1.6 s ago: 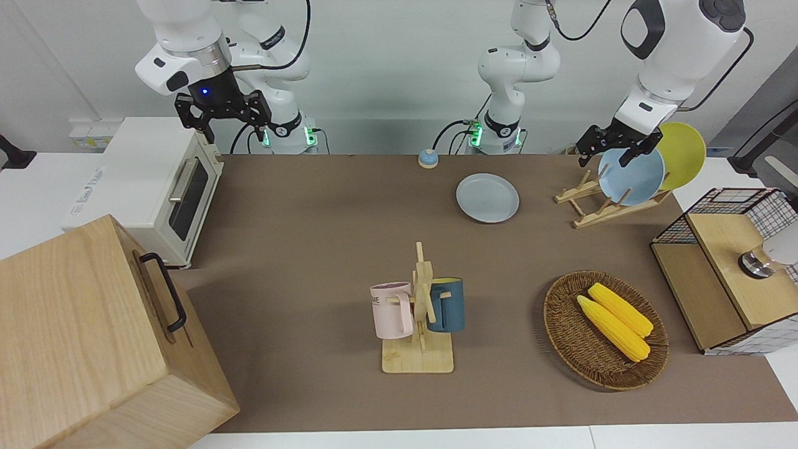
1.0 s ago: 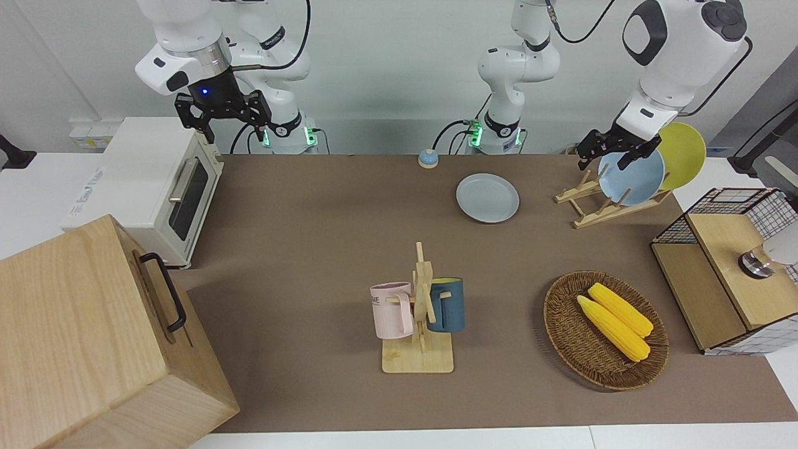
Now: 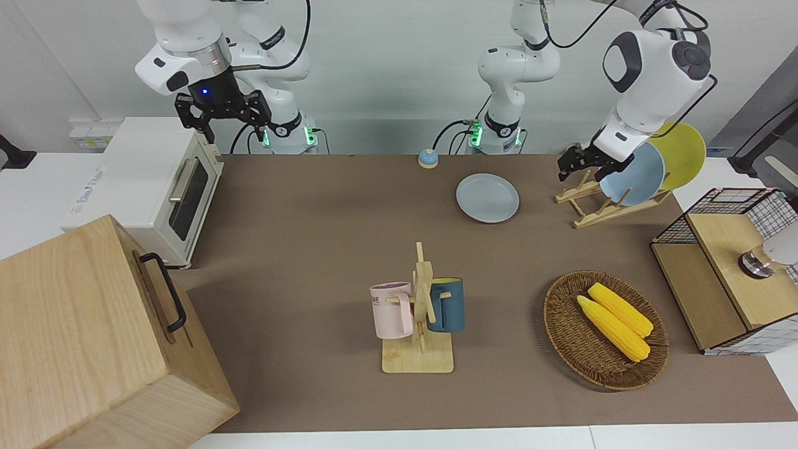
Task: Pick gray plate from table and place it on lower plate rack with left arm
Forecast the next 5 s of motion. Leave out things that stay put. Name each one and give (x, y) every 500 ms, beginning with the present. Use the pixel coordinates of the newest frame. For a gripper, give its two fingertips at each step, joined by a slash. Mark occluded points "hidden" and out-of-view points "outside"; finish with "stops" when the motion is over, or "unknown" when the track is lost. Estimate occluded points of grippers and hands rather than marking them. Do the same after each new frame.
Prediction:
robot's left gripper: (562, 178)/(595, 178) (545, 180)/(576, 181) (529, 186)/(559, 187) (515, 191)/(544, 193) (511, 194)/(539, 195) (506, 198)/(534, 200) (502, 202)/(531, 203) (501, 204)/(524, 205) (507, 206)/(513, 206) stops

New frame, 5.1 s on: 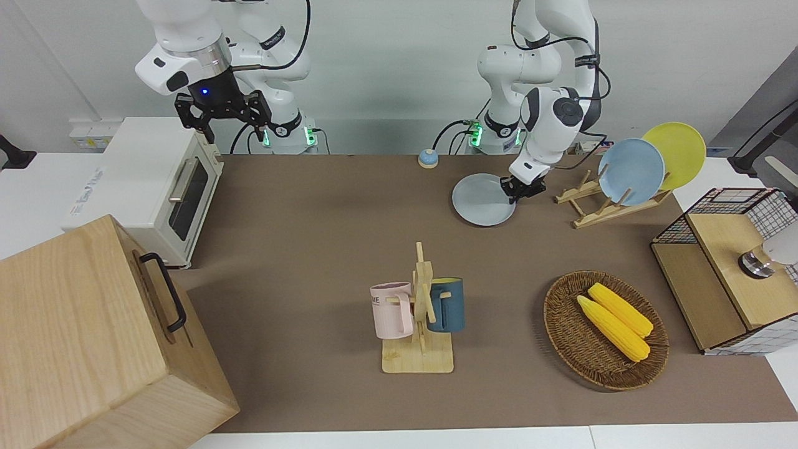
gray plate: (484, 200) (492, 200) (507, 188) (522, 175) (541, 164) (573, 158) (596, 155) (606, 162) (604, 172) (598, 181) (594, 186)
robot's left gripper: (512, 202)/(514, 202) (522, 197)/(524, 197) (533, 189)/(534, 189) (552, 169)/(554, 169) (575, 158)/(577, 158) (609, 146)/(611, 146) (636, 135)/(637, 134) (636, 137)/(637, 136) (631, 144)/(632, 143) (619, 152)/(620, 151) (614, 157)/(616, 156)

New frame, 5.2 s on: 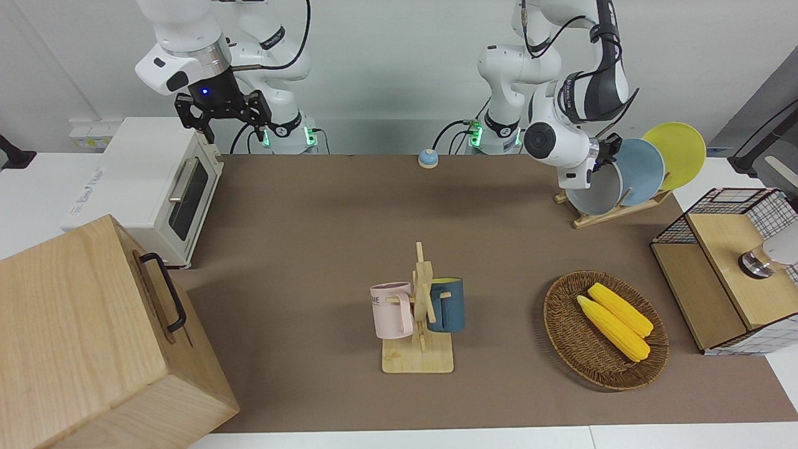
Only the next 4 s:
robot's left gripper: (612, 159)/(613, 158) (608, 165)/(613, 160) (596, 174)/(621, 151) (594, 177)/(621, 152) (584, 178)/(615, 154) (560, 174)/(596, 160) (553, 162)/(591, 163) (559, 156)/(599, 162) (559, 155)/(600, 161)

